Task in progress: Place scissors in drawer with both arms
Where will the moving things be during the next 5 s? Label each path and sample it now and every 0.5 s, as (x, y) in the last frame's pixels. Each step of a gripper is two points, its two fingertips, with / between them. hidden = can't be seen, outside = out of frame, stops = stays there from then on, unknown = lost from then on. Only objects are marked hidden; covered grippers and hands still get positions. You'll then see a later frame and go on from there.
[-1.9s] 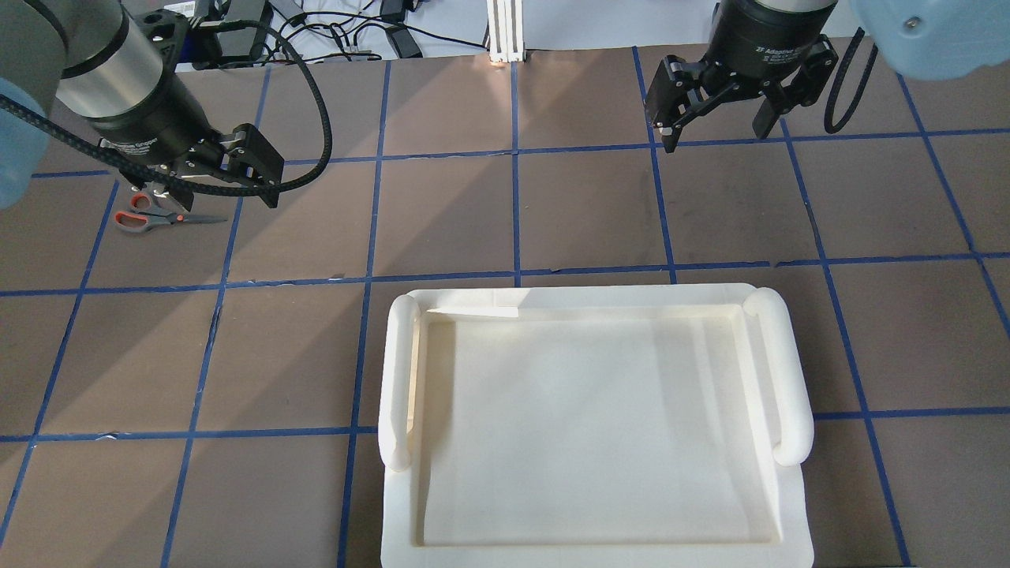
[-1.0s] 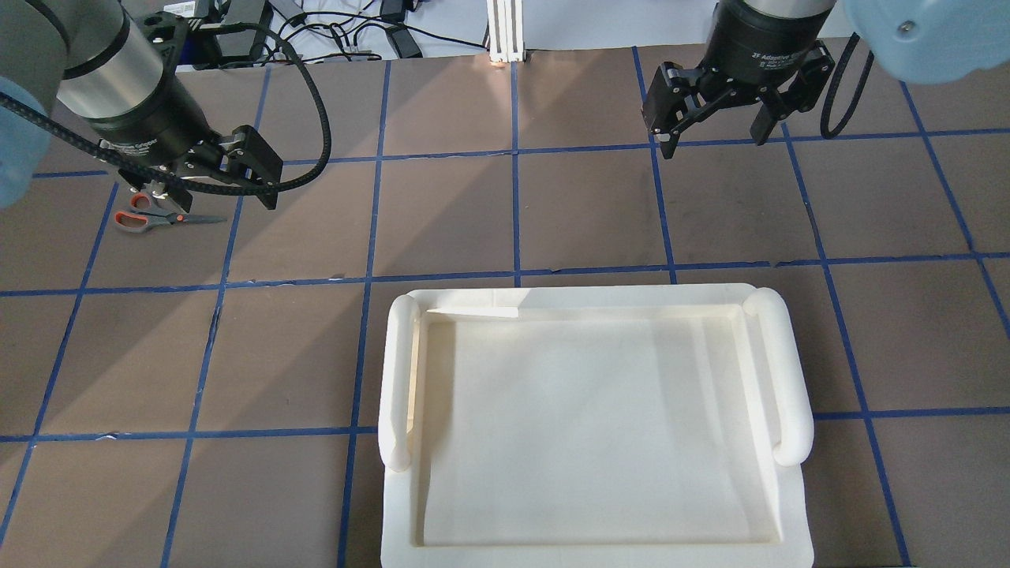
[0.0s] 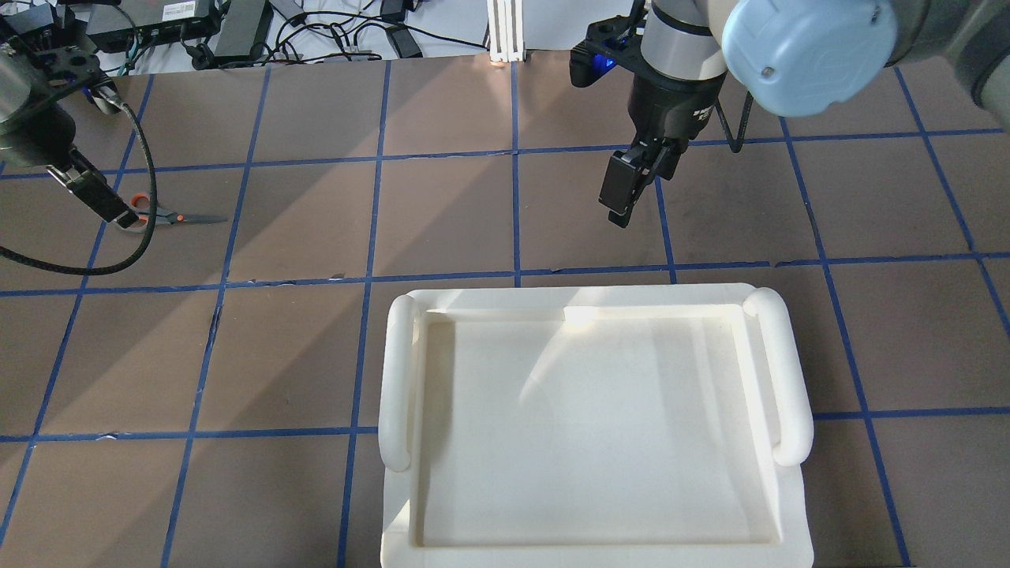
orange-handled scissors: (159, 215) (159, 215) (159, 215) (159, 215) (159, 215) (159, 215) (159, 215) (159, 215) (157, 211) (152, 202) (148, 192)
robot's left gripper: (97, 183)/(134, 222) (109, 181)/(123, 229) (144, 182)/(145, 230) (156, 184)/(149, 231) (169, 179)/(159, 225) (171, 190)/(162, 235) (173, 196)/(165, 238) (175, 204)/(169, 235) (172, 209)/(169, 226) (171, 199)/(167, 216) (158, 187)/(153, 205)
robot's right gripper: (618, 220)/(661, 178) (579, 264)/(597, 215) (575, 281)/(573, 232) (572, 307)/(557, 259) (568, 311)/(553, 265) (569, 313)/(555, 267) (570, 314)/(556, 269) (569, 314)/(555, 270) (568, 312)/(554, 268) (565, 299)/(550, 254) (562, 289)/(546, 243)

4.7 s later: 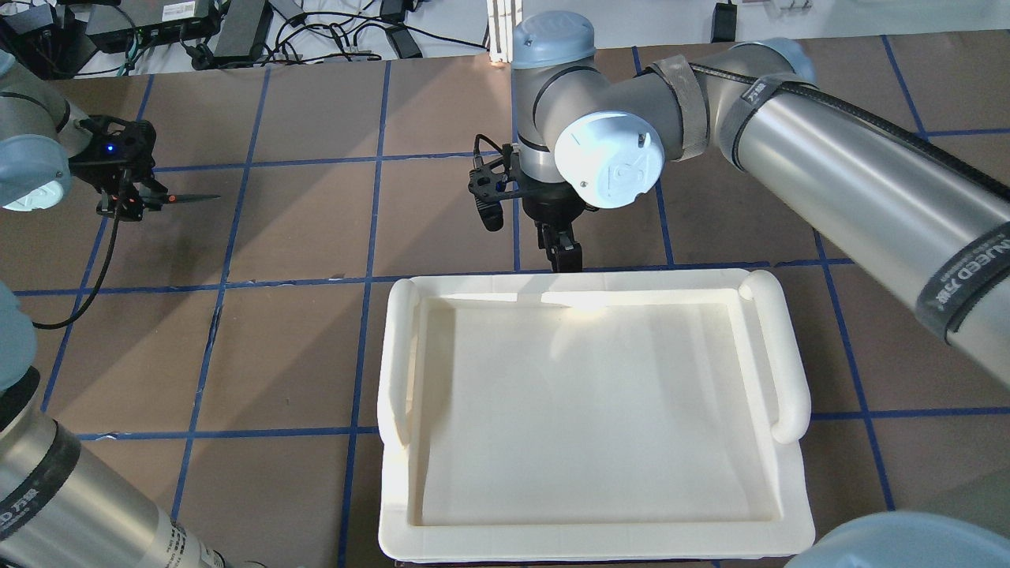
orange-handled scissors: (150, 197) (147, 188) (147, 181) (150, 182) (152, 184) (153, 185) (155, 186) (158, 186) (163, 185) (169, 184) (174, 183)
wooden drawer with white handle: hidden hidden (560, 337) (559, 324) (558, 312) (557, 299) (558, 287) (555, 279) stops
robot's left gripper: (167, 194)/(162, 211) (153, 183)/(148, 201) (163, 175)/(157, 194) (164, 177)/(158, 195) (166, 178)/(160, 197) (168, 179)/(162, 198) (168, 181)/(162, 199) (170, 182)/(164, 200) (179, 178)/(174, 197) stops
robot's right gripper: (563, 294)/(548, 249) (561, 284)/(546, 238) (562, 273)/(546, 226) (560, 257)/(544, 212) (561, 243)/(546, 199) (558, 233)/(544, 190) (558, 221)/(544, 178) (556, 215)/(542, 173) (551, 206)/(538, 163) (561, 205)/(548, 163) (559, 195)/(547, 151)

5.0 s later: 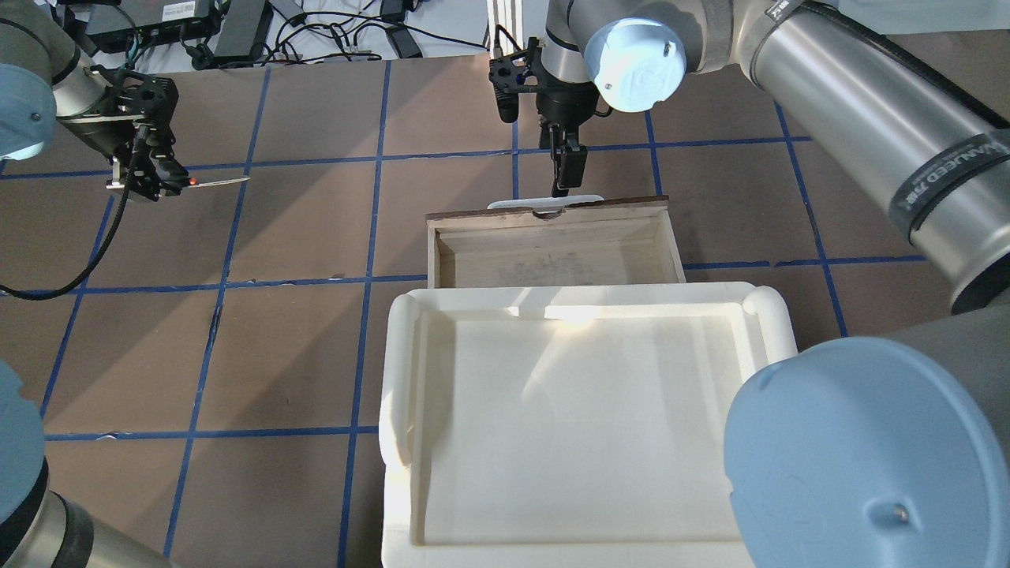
orange-handled scissors: (174, 183) (209, 177) (247, 172) (335, 175) (412, 200) (466, 231) (510, 265) (519, 274) (518, 282) stops
robot's left gripper: (186, 179)/(180, 197) (198, 177)/(193, 195) (262, 163)/(258, 182) (349, 168)/(348, 189) (439, 203)/(439, 225) (490, 249)/(492, 272) (515, 265)/(517, 287) (520, 269)/(522, 291) (521, 254)/(524, 290) (497, 195)/(524, 254) (398, 150)/(462, 178)
robot's right gripper: (559, 195)/(547, 151) (596, 152)/(594, 102) (642, 119)/(663, 68) (669, 119)/(718, 76) (690, 116)/(763, 85) (691, 115)/(776, 100) (694, 125)/(780, 113) stops

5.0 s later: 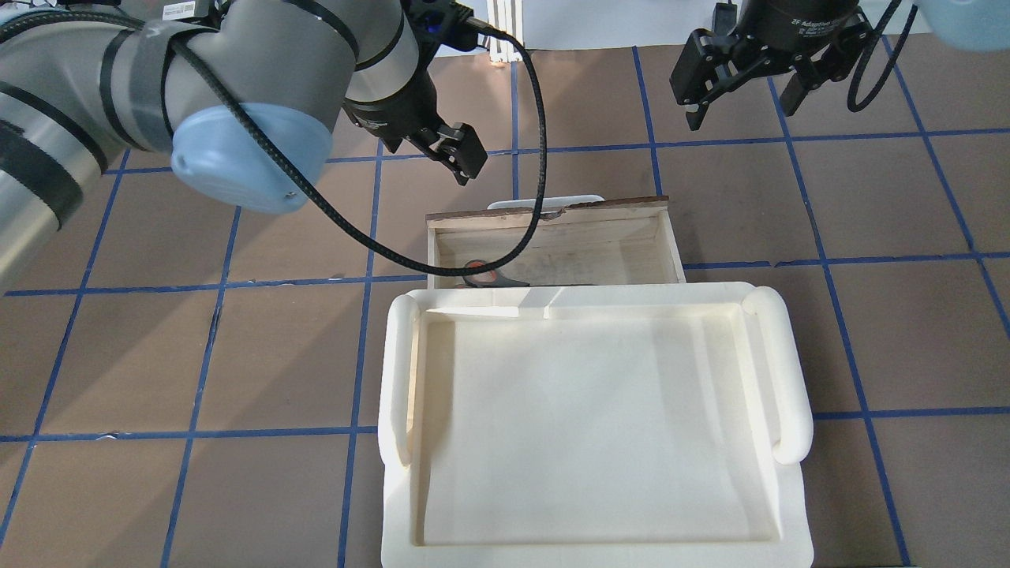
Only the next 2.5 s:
robot's left gripper: (400, 150)/(464, 178) (259, 154)/(334, 160) (234, 170)/(311, 171) (242, 185)/(319, 182) (236, 191)/(313, 189) (223, 189)/(301, 185)
robot's right gripper: (694, 123)/(780, 110) (695, 122)/(781, 109) (696, 123)/(782, 110) (699, 122)/(787, 108) (701, 120)/(790, 107) (705, 139)/(796, 126)

